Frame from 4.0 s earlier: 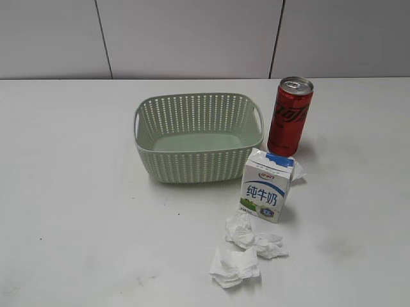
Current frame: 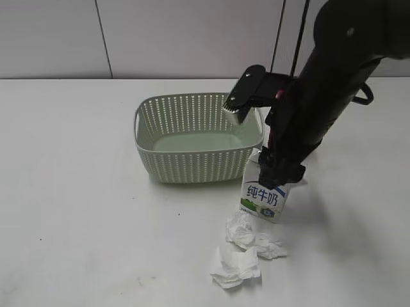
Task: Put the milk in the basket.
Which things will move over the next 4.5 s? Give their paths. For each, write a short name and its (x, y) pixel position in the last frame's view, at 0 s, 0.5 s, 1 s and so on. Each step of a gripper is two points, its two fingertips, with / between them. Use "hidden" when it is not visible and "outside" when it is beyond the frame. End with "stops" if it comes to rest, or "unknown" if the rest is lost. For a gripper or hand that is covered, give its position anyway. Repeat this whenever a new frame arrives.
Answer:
white and blue milk carton: (266, 185) (273, 174) (257, 117) (198, 58) (195, 88) (192, 118) (190, 132) stops
robot's right gripper: (272, 176)/(282, 146) (281, 178)/(285, 162) (284, 83)/(290, 64) (202, 95)/(207, 81) (197, 124)/(204, 104) (262, 81)/(284, 59) outside outside outside outside

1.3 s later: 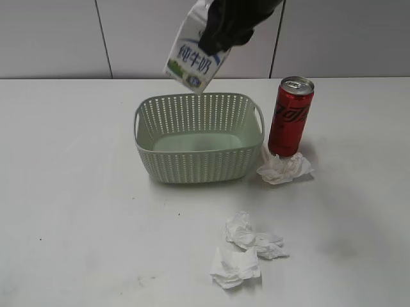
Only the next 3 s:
white and blue milk carton: (199, 47) (196, 77) (193, 107) (190, 132) stops
robot's right gripper: (213, 47)/(220, 31) (202, 125)/(206, 111) (207, 97)/(223, 72) (376, 60)/outside outside outside outside

